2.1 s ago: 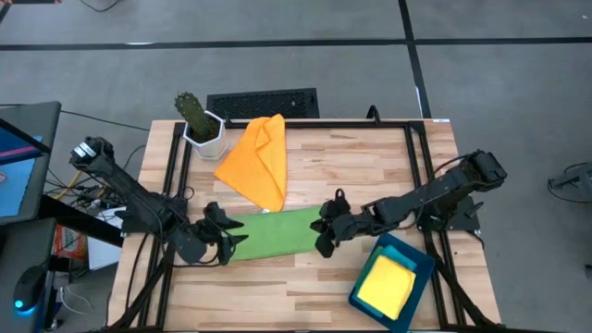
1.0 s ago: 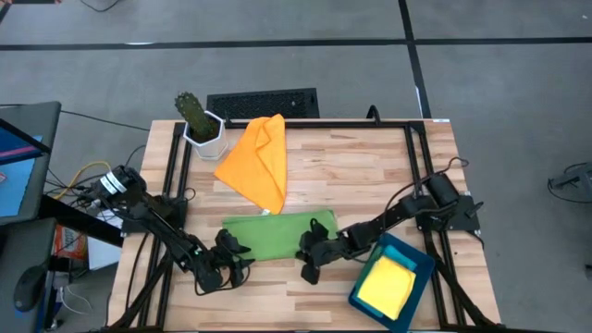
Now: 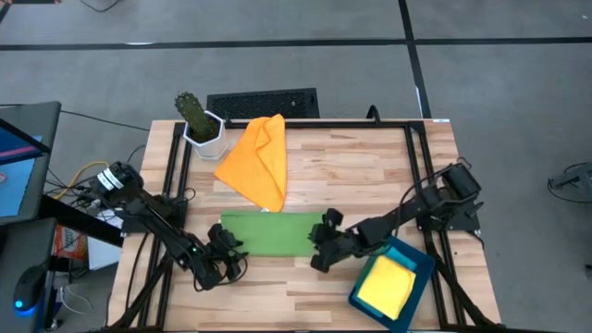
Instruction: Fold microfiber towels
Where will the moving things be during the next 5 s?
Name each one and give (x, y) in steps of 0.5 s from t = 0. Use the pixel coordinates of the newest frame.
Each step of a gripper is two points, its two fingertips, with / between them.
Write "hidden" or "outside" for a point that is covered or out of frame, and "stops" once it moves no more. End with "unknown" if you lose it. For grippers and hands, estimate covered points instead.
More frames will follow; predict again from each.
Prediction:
green microfiber towel: (277, 234) (277, 234) (277, 234) (277, 234) (277, 235) (278, 236) (279, 243) (280, 251) (284, 248) (282, 243) (281, 241)
robot's left gripper: (242, 243)/(247, 253) (251, 246)/(255, 255) (283, 253)/(285, 260) (286, 251)/(287, 255) (284, 245)/(284, 246) (288, 246)/(288, 246) (288, 260)/(288, 260) (286, 278)/(286, 278) (279, 266)/(281, 273) (260, 258)/(262, 264) (263, 248)/(265, 255)
robot's right gripper: (306, 239)/(308, 236) (324, 227)/(326, 223) (321, 236)/(323, 233) (326, 249)/(327, 246) (330, 247)/(331, 243) (329, 247)/(330, 243) (326, 253)/(327, 249) (322, 245)/(323, 242) (334, 235)/(335, 231) (333, 232)/(335, 228) (326, 229)/(328, 226)

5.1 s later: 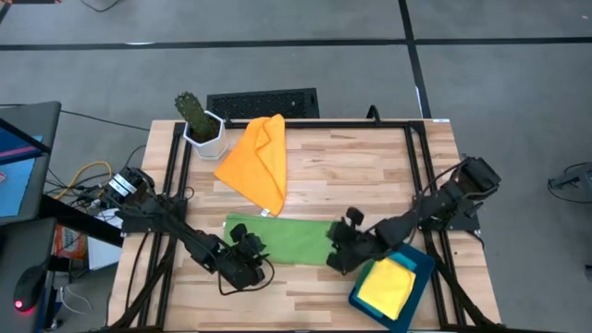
robot's left gripper: (265, 248)/(268, 255) (292, 253)/(294, 260) (310, 258)/(310, 259) (311, 261)/(311, 261) (313, 259)/(313, 259) (300, 265)/(300, 265) stops
robot's right gripper: (325, 234)/(327, 231) (328, 261)/(330, 258) (331, 256)/(332, 252) (335, 261)/(336, 257) (339, 261)/(340, 257) (342, 258)/(343, 255) (339, 263)/(340, 258) (337, 267)/(339, 258) (337, 266)/(338, 259) (338, 261)/(338, 260) (318, 259)/(318, 259)

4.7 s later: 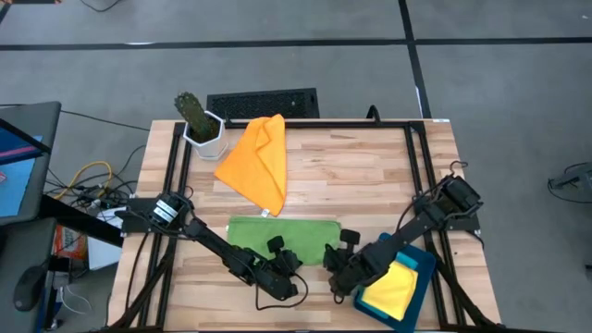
green microfiber towel: (282, 241) (280, 241) (282, 242) (282, 243) (281, 245) (280, 245) (277, 246) (274, 247) stops
robot's left gripper: (300, 263)/(300, 263) (300, 264)/(300, 264) (299, 265)/(299, 265) (299, 270)/(299, 271) (307, 265)/(307, 265) (308, 270)/(308, 270) (303, 271)/(303, 271) (283, 265)/(284, 265) stops
robot's right gripper: (333, 259)/(333, 258) (315, 256)/(315, 255) (328, 262)/(328, 261) (332, 260)/(332, 259) (331, 261)/(332, 260) (329, 263)/(329, 262) (322, 267)/(322, 265) (307, 264)/(307, 262) (300, 267)/(300, 265) (296, 266)/(296, 265) (295, 270)/(294, 268)

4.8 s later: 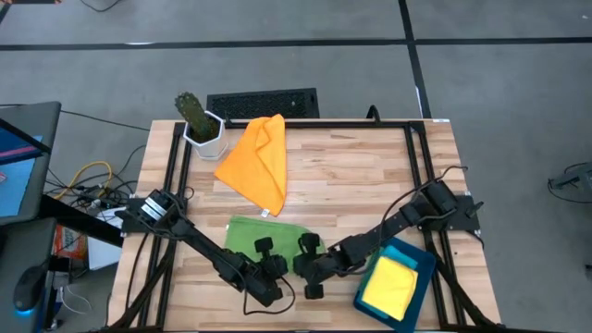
robot's left gripper: (284, 265)/(284, 265) (280, 264)/(280, 264) (285, 271)/(285, 271) (287, 270)/(287, 270) (294, 271)/(294, 272) (292, 273)/(292, 273) (291, 272)/(291, 272) (290, 273)/(290, 273) (290, 274)/(290, 275) (294, 277)/(294, 277) (286, 264)/(286, 264)
robot's right gripper: (295, 268)/(294, 267) (294, 272)/(294, 267) (287, 272)/(286, 262) (287, 270)/(286, 260) (302, 265)/(301, 255) (315, 261)/(315, 251) (318, 261)/(317, 252) (313, 252)/(313, 250) (300, 243)/(299, 241) (296, 242)/(295, 237) (311, 239)/(309, 227)

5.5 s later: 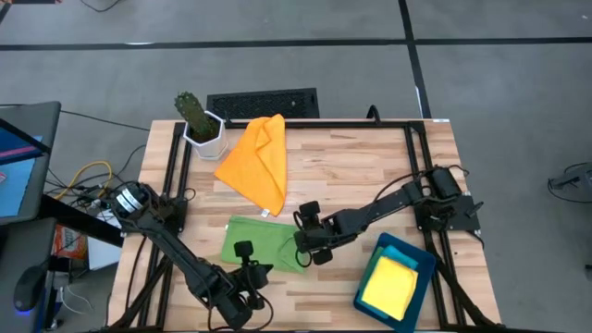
robot's left gripper: (272, 264)/(272, 265) (270, 263)/(270, 264) (269, 265)/(269, 265) (270, 265)/(270, 266) (276, 265)/(276, 265) (284, 261)/(284, 261) (281, 264)/(281, 264) (281, 264)/(281, 264) (283, 265)/(283, 265) (290, 261)/(290, 262) (288, 245)/(288, 245)
robot's right gripper: (305, 237)/(302, 226) (299, 237)/(298, 236) (290, 237)/(289, 236) (284, 236)/(283, 234) (282, 239)/(280, 235) (282, 240)/(278, 229) (296, 243)/(294, 236) (297, 244)/(296, 238) (298, 269)/(297, 263) (302, 267)/(301, 260) (302, 275)/(301, 269)

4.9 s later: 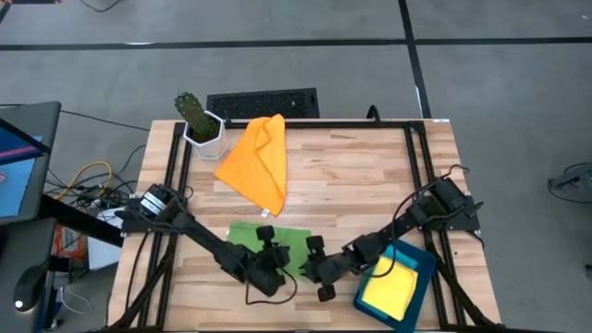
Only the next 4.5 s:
robot's left gripper: (289, 247)/(289, 247) (288, 245)/(288, 245) (294, 240)/(294, 240) (292, 239)/(292, 240) (286, 230)/(286, 230) (285, 233)/(285, 233) (291, 261)/(291, 261) (278, 269)/(278, 269) (253, 271)/(253, 271) (251, 274)/(251, 275)
robot's right gripper: (300, 275)/(299, 268) (304, 274)/(303, 268) (309, 271)/(308, 265) (304, 270)/(303, 264) (307, 269)/(306, 263) (305, 264)/(305, 258) (305, 263)/(305, 257) (290, 271)/(290, 264) stops

